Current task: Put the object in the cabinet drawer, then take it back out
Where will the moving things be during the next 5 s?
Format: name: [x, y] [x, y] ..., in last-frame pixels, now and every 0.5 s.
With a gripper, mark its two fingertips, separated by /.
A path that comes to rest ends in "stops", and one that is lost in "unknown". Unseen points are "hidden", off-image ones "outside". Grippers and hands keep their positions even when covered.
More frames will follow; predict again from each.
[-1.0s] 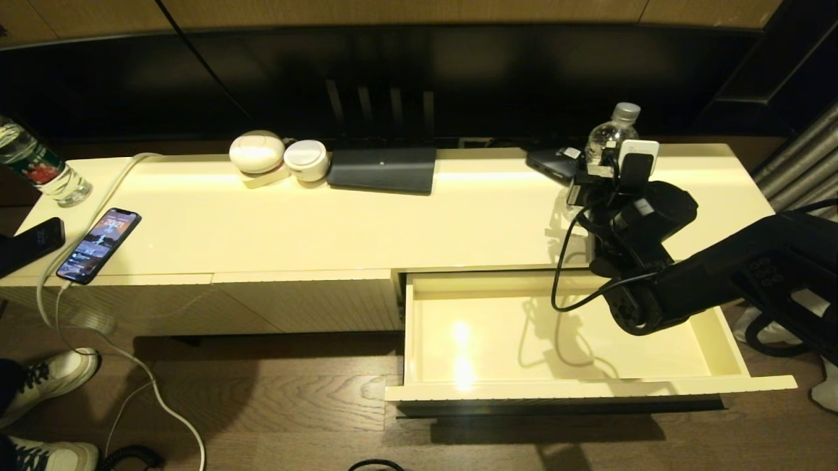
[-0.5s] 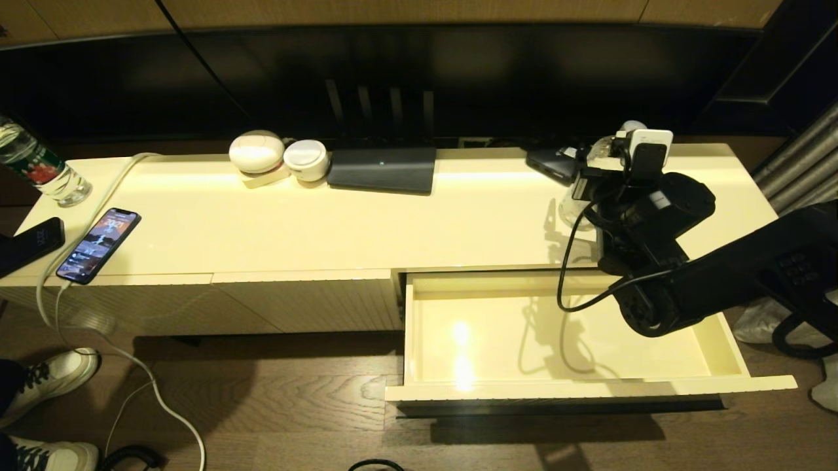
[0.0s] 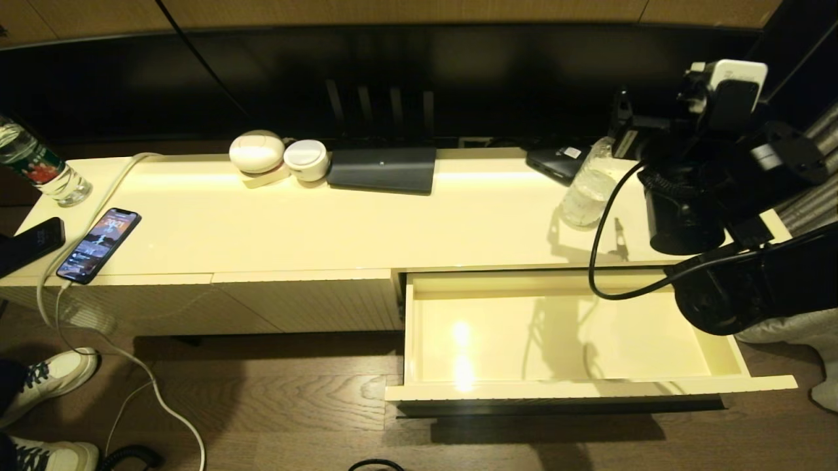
cream cabinet drawer with black handle: [570, 343] [570, 343] [570, 343] [570, 343] [570, 343] [570, 343] [570, 343] [568, 335] [563, 307] [556, 280] [551, 258]
robot's right gripper: [618, 89]/[697, 99] [711, 15]/[795, 18] [710, 170]/[712, 169] [673, 357]/[674, 355] outside outside [628, 442]/[628, 441] [617, 398]/[617, 397] [596, 363]/[597, 362] [576, 317]/[576, 316] [568, 294]/[569, 293]

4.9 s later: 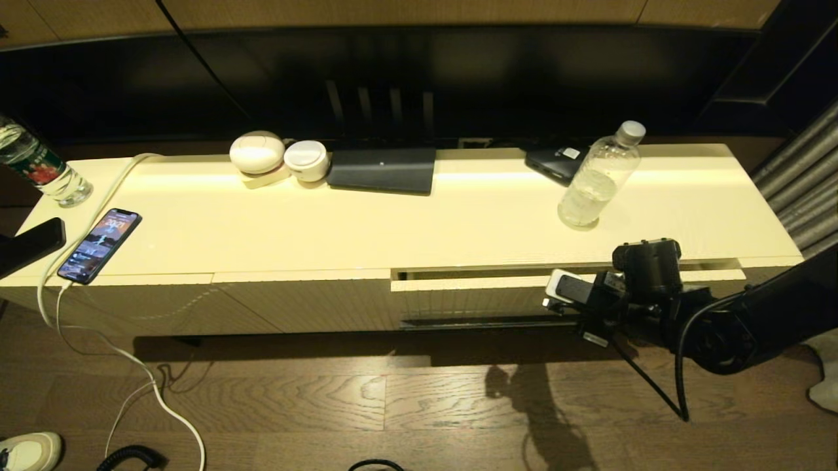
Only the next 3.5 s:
robot's right gripper: [570, 300]/[570, 299] [566, 284]/[566, 283] [598, 286]/[599, 285] [770, 269]/[771, 268] outside outside outside outside

